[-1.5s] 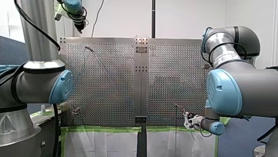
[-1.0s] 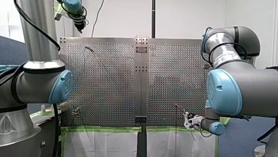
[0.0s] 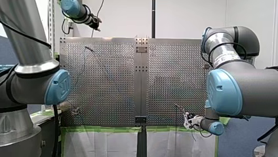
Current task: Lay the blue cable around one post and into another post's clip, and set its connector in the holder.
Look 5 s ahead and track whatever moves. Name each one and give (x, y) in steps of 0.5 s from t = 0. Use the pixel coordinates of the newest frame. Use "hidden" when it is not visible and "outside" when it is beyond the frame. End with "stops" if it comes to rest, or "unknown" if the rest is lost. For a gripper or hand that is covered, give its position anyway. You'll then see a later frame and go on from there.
robot's left gripper: (98, 25) (105, 40) (110, 54) (117, 61) (123, 68) (130, 75) (144, 83) (156, 92) (155, 93) (158, 96) (160, 100)
robot's right gripper: (188, 117) (189, 117) (190, 118) (191, 118) (192, 118) stops

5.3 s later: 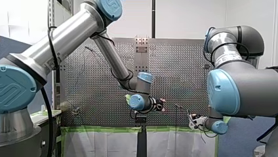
blue cable with connector: (117, 82) (117, 82) (117, 82) (117, 82) (117, 82) (117, 82) (118, 82) (119, 83) (121, 84) (122, 85) (123, 86)
robot's left gripper: (162, 106) (163, 109) (164, 117) (163, 120) (166, 116) (164, 117) (167, 114) (168, 110) (171, 106) (170, 106) (169, 109)
robot's right gripper: (195, 118) (197, 120) (198, 119) (198, 119) (198, 119) (198, 120) (199, 120) (203, 119) (206, 119) (212, 117) (211, 116)

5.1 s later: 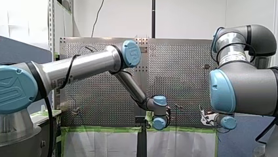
blue cable with connector: (123, 86) (123, 86) (128, 103) (134, 144) (136, 149) (138, 154) (140, 154) (142, 155) stops

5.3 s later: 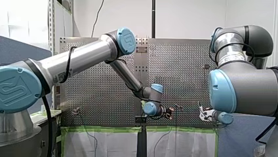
blue cable with connector: (143, 155) (145, 155) (147, 154) (149, 154) (149, 152) stops
robot's left gripper: (171, 115) (169, 112) (171, 111) (170, 105) (167, 99) (166, 98) (166, 99) (167, 99) stops
robot's right gripper: (209, 112) (210, 107) (209, 97) (209, 87) (206, 73) (205, 61) (210, 59) (211, 63) (211, 65) (211, 67) (210, 65)

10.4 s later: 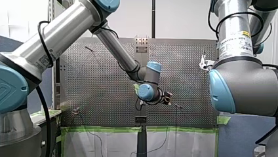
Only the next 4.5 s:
robot's left gripper: (169, 99) (158, 104) (146, 111) (143, 114) (143, 119) (136, 138) (135, 155) outside outside outside

